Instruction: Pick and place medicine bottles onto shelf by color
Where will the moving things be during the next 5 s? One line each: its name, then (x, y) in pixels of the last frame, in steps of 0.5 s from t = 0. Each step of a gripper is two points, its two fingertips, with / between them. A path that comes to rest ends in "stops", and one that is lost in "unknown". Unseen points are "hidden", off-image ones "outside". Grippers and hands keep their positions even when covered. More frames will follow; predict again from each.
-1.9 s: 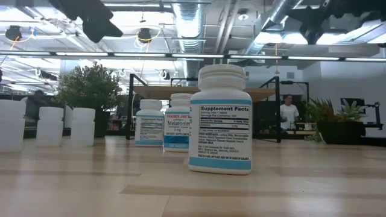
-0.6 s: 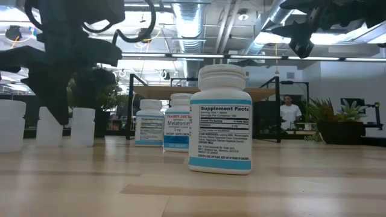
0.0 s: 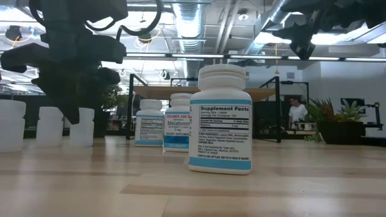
small plain white bottle: (82, 127) (83, 103) (153, 46) (158, 67) (161, 77) (158, 79) stops
robot's left gripper: (92, 123)/(76, 124) (93, 97)/(86, 95) (155, 44)/(156, 41) (160, 68)/(163, 67) (161, 75)/(163, 75) (159, 78)/(160, 77) (158, 78)/(160, 77) (172, 50)/(173, 45) (163, 34)/(160, 23) (103, 29)/(95, 15) (73, 63)/(61, 53)

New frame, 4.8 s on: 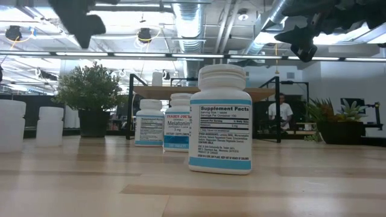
small plain white bottle: (50, 127) (50, 127) (50, 127) (50, 127) (50, 127) (51, 127) (55, 123) (76, 110) (108, 91) (141, 72) (153, 67)
robot's left gripper: (84, 49)/(73, 36) (73, 66)/(67, 57) (54, 67)/(62, 63) (52, 81)/(67, 78) (51, 105)/(64, 103) (45, 120)/(59, 119) (49, 119)/(56, 119) (82, 79)/(88, 76) (135, 49)/(141, 45) (154, 58)/(158, 56) (147, 65)/(151, 63)
robot's right gripper: (282, 15)/(274, 40) (282, 15)/(274, 40) (282, 15)/(275, 40) (286, 27)/(280, 50) stops

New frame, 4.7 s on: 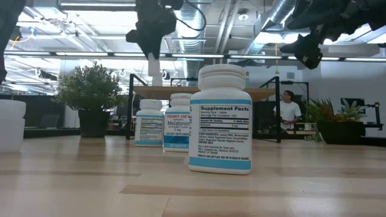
small plain white bottle: (154, 64) (152, 69) (151, 73) (150, 75) stops
robot's left gripper: (150, 61)/(155, 59) (146, 66)/(150, 64) (147, 70)/(150, 69) (147, 72)/(150, 71) (147, 73)/(152, 71) (147, 71)/(153, 69) (155, 43)/(161, 37) (130, 9)/outside (53, 31)/(42, 14) (26, 70)/outside (12, 97)/outside

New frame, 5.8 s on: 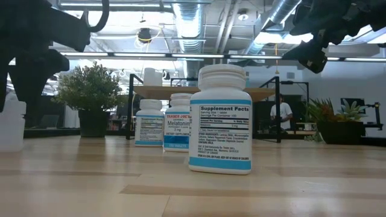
small plain white bottle: (9, 126) (9, 126) (9, 126) (18, 98) (85, 69) (142, 56) (165, 64) (170, 71) (168, 75) (165, 77) (162, 78)
robot's left gripper: (29, 113)/outside (30, 113)/outside (23, 113)/(4, 113) (17, 95)/(7, 92) (107, 47)/(108, 42) (146, 47)/(150, 43) (164, 59)/(168, 57) (169, 68)/(172, 66) (168, 71)/(171, 70) (166, 72)/(169, 71) (162, 77)/(165, 76)

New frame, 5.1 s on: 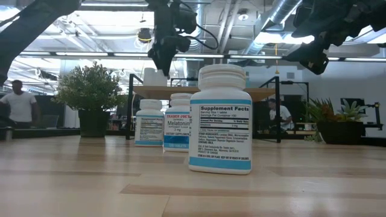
blue-labelled melatonin bottle: (221, 120) (221, 120) (221, 120) (221, 120) (221, 120) (221, 120) (221, 120) (221, 120) (224, 118) (229, 119) (228, 121)
robot's left gripper: (162, 77)/(165, 76) (165, 72)/(168, 71) (174, 49)/(177, 45) (182, 25)/(180, 15) (158, 21)/(146, 3) (150, 13)/outside outside (282, 97)/(282, 97) (229, 132)/(229, 132) (232, 133)/(232, 133) (232, 138)/(232, 138)
robot's right gripper: (291, 37)/(286, 60) (291, 37)/(286, 60) (291, 37)/(286, 60) (291, 37)/(286, 60) (294, 42)/(289, 65) (294, 42)/(289, 65) (296, 46)/(292, 69) (296, 48)/(294, 70) stops

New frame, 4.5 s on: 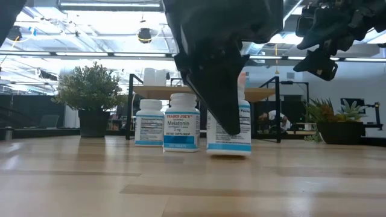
robot's left gripper: (232, 133)/(232, 133) (232, 138)/(232, 138) (236, 139)/(236, 139) (236, 134)/(236, 134) (232, 137)/(232, 137) (245, 126)/(245, 126) (153, 115)/(153, 115) (146, 133)/(146, 133) (182, 129)/(182, 129) (195, 126)/(195, 126) (229, 61)/(229, 61)
robot's right gripper: (297, 48)/(294, 71) (297, 48)/(295, 71) (297, 48)/(294, 71) (296, 48)/(295, 71) (294, 45)/(293, 69) (292, 46)/(292, 69) (291, 39)/(291, 62) stops

